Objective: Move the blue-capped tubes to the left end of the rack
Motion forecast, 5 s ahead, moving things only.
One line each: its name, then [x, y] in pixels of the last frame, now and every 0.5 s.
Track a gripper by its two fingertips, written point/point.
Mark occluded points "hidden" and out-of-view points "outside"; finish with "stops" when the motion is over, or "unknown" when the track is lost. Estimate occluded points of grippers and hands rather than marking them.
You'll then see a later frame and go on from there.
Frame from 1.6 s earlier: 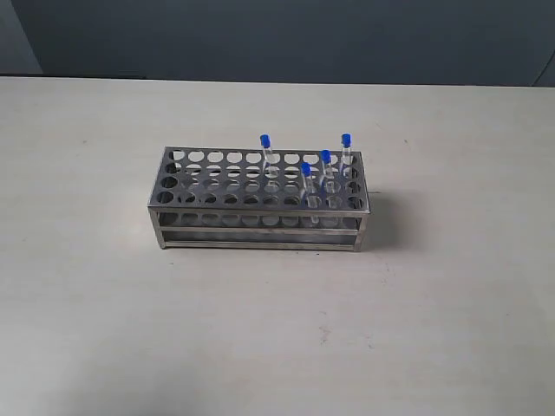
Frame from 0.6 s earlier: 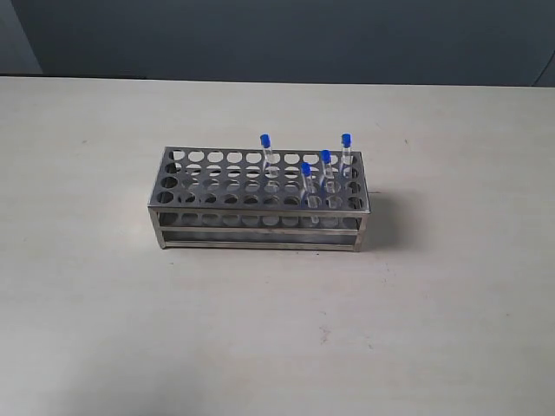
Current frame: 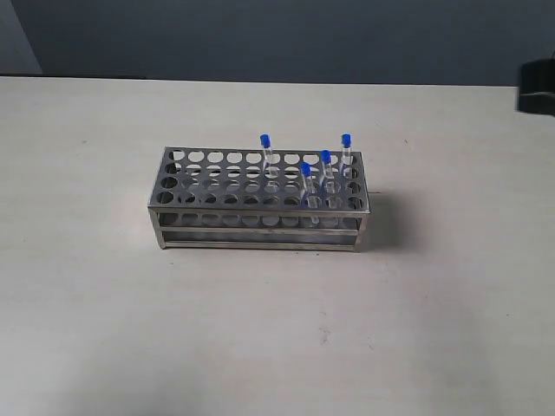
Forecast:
blue-capped test tube: [329, 179] [329, 179] [329, 179] [329, 179] [327, 178] [319, 165] [311, 152] [301, 132] [245, 116] [176, 139] [177, 162]
robot's right gripper: [529, 96]/[541, 96] [327, 139]/[360, 129] [318, 155]/[348, 144] [322, 162]/[331, 159] [306, 158]/[315, 152] [290, 120]/[300, 114] [290, 116]/[300, 110] [286, 95]/[296, 89] [221, 86]/[232, 79] [144, 104]/[153, 97] [149, 129]/[158, 121]

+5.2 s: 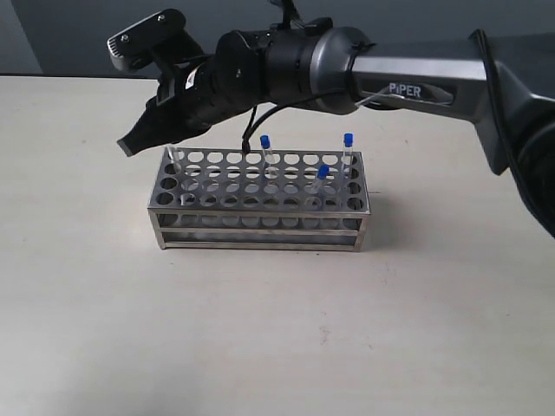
blue-capped test tube: [270, 165] [270, 165] [270, 165] [270, 165] [270, 165] [270, 165] [270, 149] [271, 134] [261, 123] [209, 131] [169, 146]
robot's right gripper: [152, 127]/[161, 121] [164, 144]/[174, 139] [166, 154]/[178, 148] [154, 137]/[180, 124] [218, 127]/[244, 113] [250, 126]/[276, 114] [256, 148]/[265, 143] [258, 119]/[268, 115] [250, 94]/[261, 89] [165, 86]/[177, 80] [154, 128]/[163, 121]

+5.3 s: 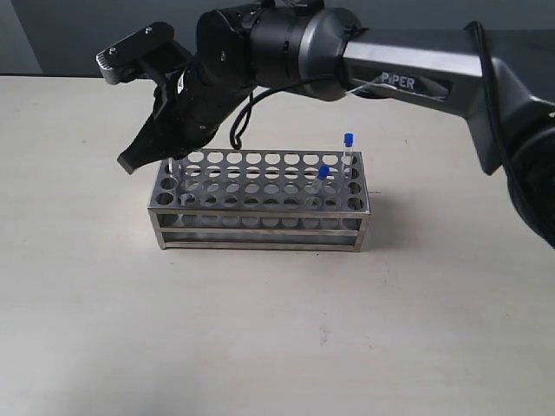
blue-capped test tube: [314, 191] [314, 191] [314, 191] [314, 191] [314, 191] [314, 188] [317, 165] [241, 128] [183, 126] [177, 143] [171, 160]
robot's right gripper: [159, 152]/[168, 145] [154, 167]/[176, 150] [151, 123]/[175, 107] [281, 144]/[304, 128] [302, 174]/[324, 158] [311, 181]/[325, 171] [310, 144]/[321, 137] [279, 108]/[291, 99] [153, 131]/[164, 123] [148, 132]/[158, 124] [157, 138]/[167, 130]

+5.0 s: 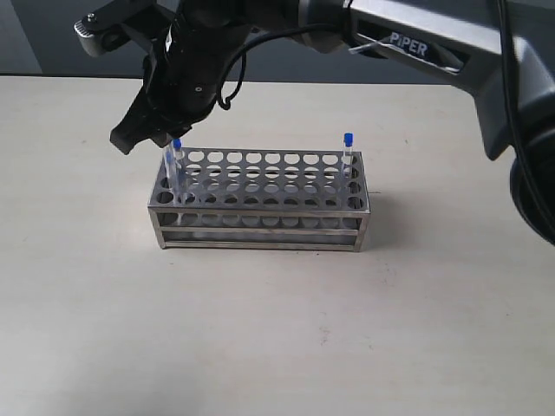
blue-capped test tube: [171, 160] [172, 177] [173, 187] stops
blue-capped test tube: [346, 163] [346, 163] [346, 163] [346, 163] [346, 163] [346, 163] [349, 164] [349, 161] [353, 141] [301, 133] [210, 141]
robot's right gripper: [157, 138]/[167, 130] [159, 165]/[168, 157] [147, 177]/[169, 160] [144, 123]/[169, 105] [287, 86]/[312, 69] [330, 128]/[355, 113] [338, 145]/[361, 132] [346, 144]/[357, 139] [350, 112]/[361, 107] [335, 83]/[347, 77] [196, 112]/[207, 105]

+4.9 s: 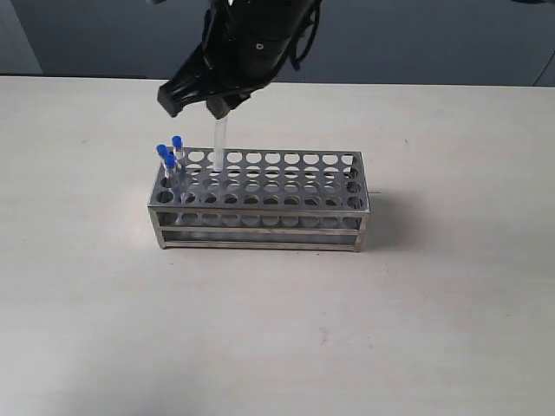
blue-capped test tube: [220, 137] [168, 159] [169, 171] [166, 180] [165, 189] [168, 199] [171, 207] stops
robot's right gripper: [215, 107]/[226, 100] [164, 128]/[175, 120] [164, 147]/[175, 139] [159, 156]/[168, 149] [148, 179]/[157, 171] [152, 185]/[161, 177] [155, 207]/[183, 184] [180, 99]/[216, 72] outside outside outside

